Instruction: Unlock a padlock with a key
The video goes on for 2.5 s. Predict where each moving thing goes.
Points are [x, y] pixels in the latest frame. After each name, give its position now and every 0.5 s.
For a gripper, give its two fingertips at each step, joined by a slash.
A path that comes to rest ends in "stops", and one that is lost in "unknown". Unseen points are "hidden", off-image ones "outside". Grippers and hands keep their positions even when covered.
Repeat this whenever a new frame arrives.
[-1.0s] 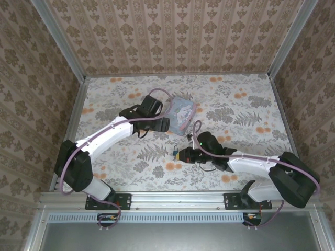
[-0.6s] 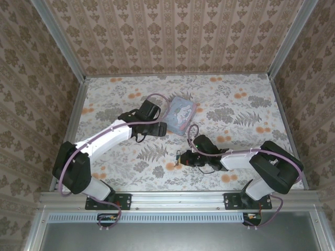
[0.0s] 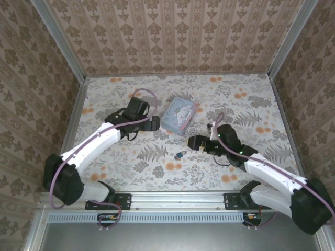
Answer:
robot's left gripper: [137, 119]/[156, 119] [109, 110]/[131, 108] [86, 116]/[106, 111] [96, 122]/[114, 119] [99, 118]/[117, 116] [99, 118]/[118, 116]
robot's right gripper: [187, 140]/[200, 142] [221, 101]/[239, 106] [231, 109]/[251, 112] [224, 121]/[243, 121] [226, 114]/[245, 114] [226, 114]/[244, 114]

